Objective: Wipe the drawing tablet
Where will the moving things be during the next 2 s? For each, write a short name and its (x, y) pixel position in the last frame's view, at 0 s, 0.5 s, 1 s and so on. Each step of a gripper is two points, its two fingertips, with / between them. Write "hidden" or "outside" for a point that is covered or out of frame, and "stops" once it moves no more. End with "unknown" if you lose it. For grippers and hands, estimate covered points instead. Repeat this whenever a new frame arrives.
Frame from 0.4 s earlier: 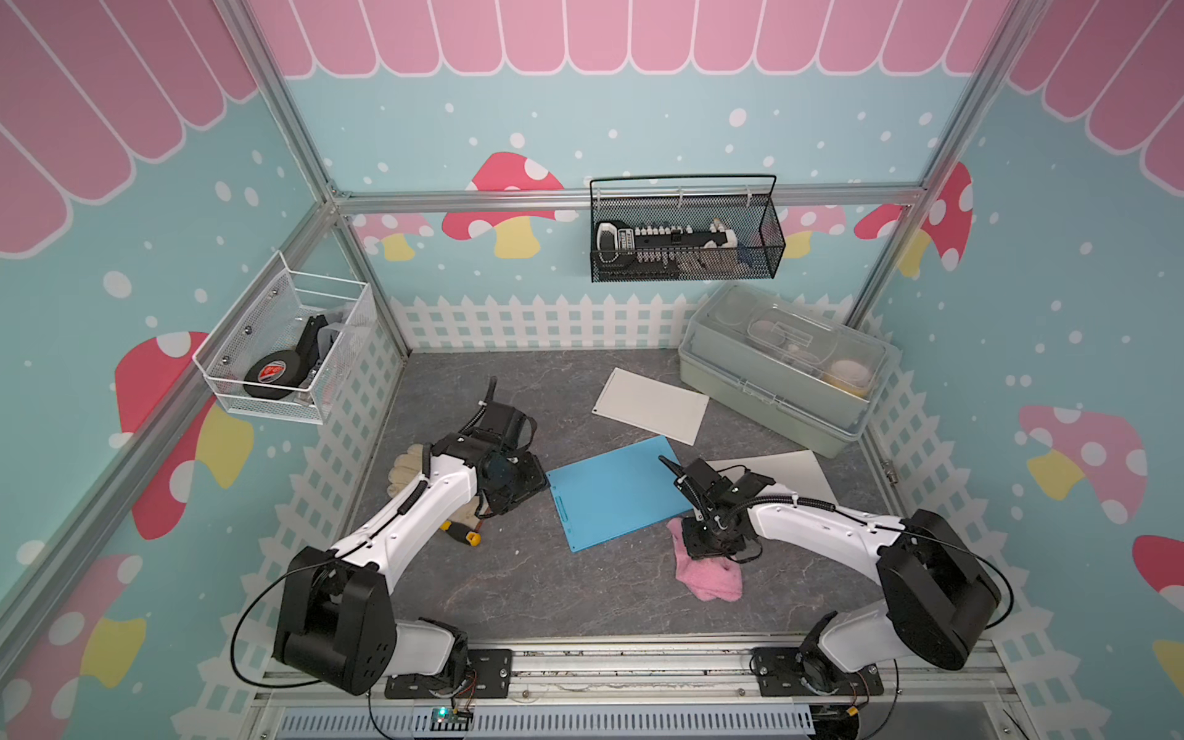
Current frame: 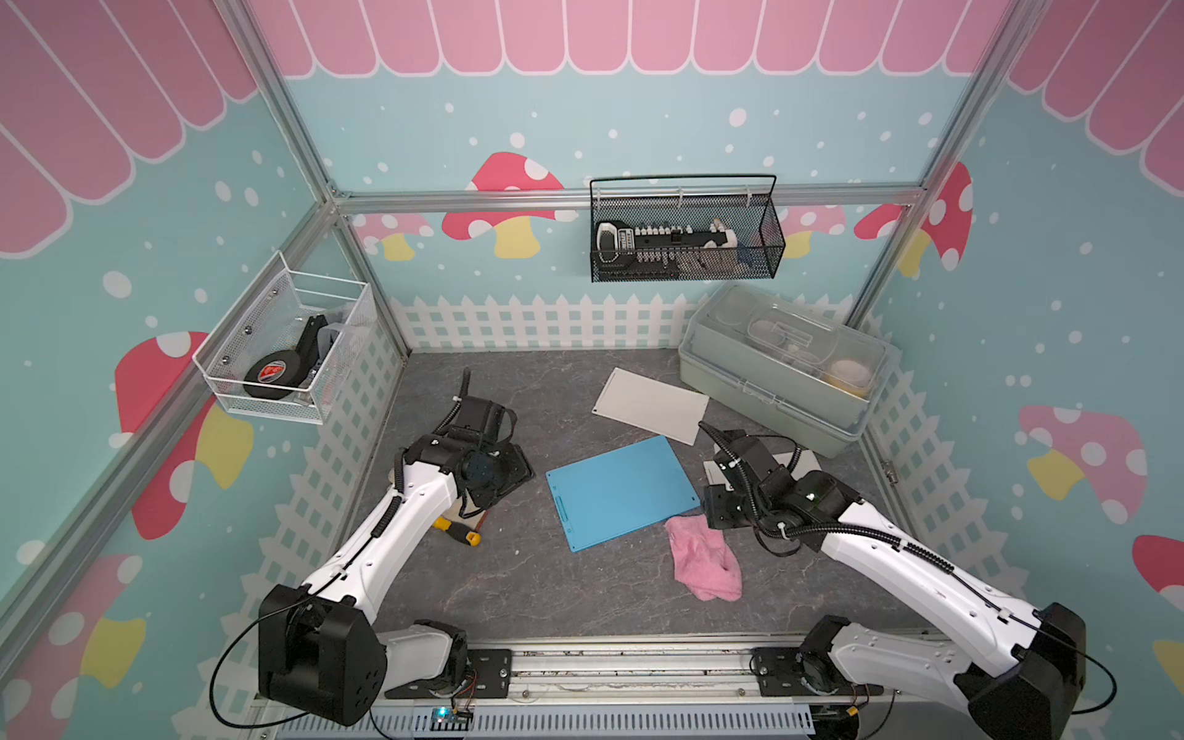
robot's left gripper: (505, 490)/(531, 472) (457, 471)/(500, 441) (412, 483)/(462, 465) (424, 458)/(469, 442) (438, 449)/(482, 437)
robot's right gripper: (703, 503)/(731, 500) (748, 445)/(805, 452) (783, 470)/(835, 477) (775, 458)/(823, 463) (773, 452)/(821, 456)

